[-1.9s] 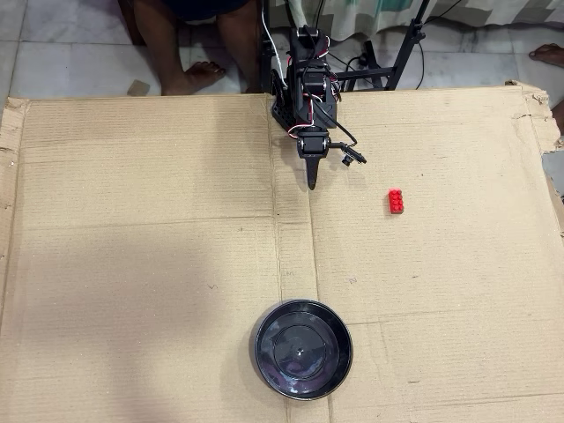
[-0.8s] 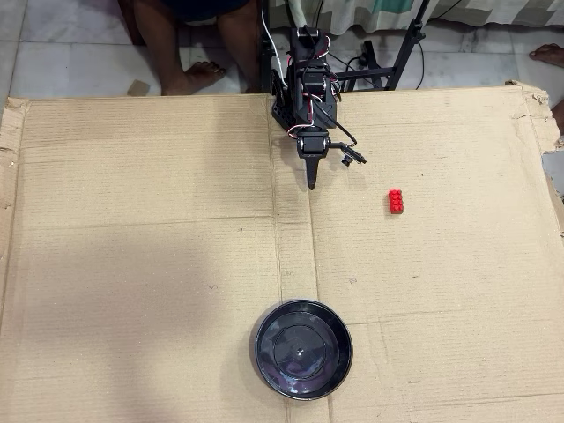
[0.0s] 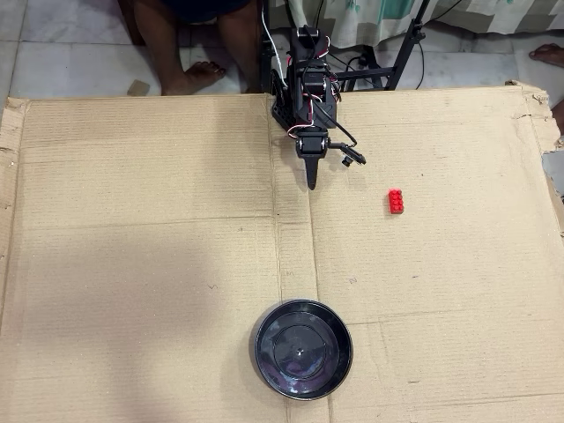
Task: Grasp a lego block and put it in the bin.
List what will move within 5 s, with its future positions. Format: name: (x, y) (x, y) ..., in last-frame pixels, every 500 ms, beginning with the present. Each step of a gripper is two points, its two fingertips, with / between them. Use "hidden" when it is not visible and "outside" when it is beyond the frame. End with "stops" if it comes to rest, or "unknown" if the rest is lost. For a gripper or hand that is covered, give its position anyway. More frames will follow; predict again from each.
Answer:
gripper: (311, 190)/(311, 190) (312, 189)/(312, 189) (325, 185)/(325, 185) (360, 181)/(360, 181) (382, 178)/(381, 178) (384, 173)/(357, 177) (398, 181)/(368, 182) (407, 189)/(378, 190) (404, 190)/(376, 191) (406, 198)/(379, 199) (404, 201)/(388, 201)

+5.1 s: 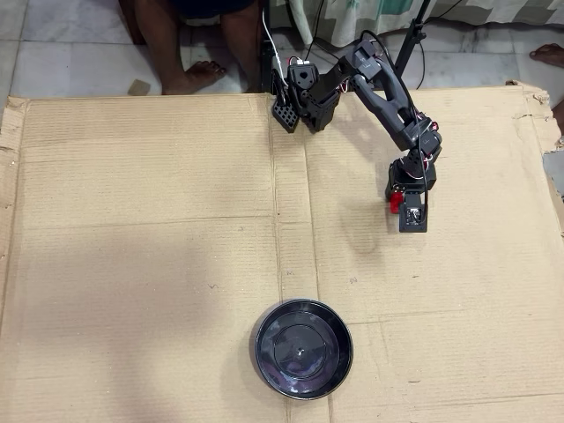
red lego block: (397, 202) (395, 204) hidden (381, 269) (356, 286) (325, 306) (306, 322) (305, 331) (308, 342) stops
gripper: (404, 201)/(394, 201) (402, 204)/(392, 204) (405, 227)/(394, 226) (396, 267)/(385, 265) (350, 298)/(340, 294) (321, 315)/(312, 311) (316, 332)/(307, 328) (317, 332)/(285, 317) (317, 318)/(282, 300) (327, 260)/(290, 243) (328, 221)/(291, 205)

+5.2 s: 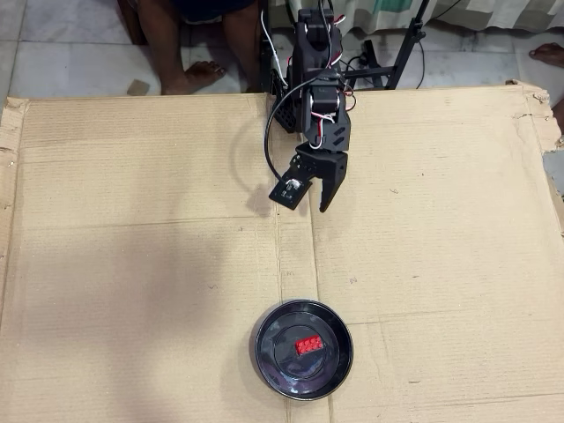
gripper: (322, 208)/(287, 192) (319, 198)/(286, 185) (315, 192)/(284, 181) (316, 193)/(283, 184) (317, 190)/(276, 190) (316, 189)/(283, 197) (315, 189)/(296, 200) (317, 189)/(310, 202) (313, 189)/(314, 202) (311, 191)/(311, 193) (311, 190)/(311, 190)

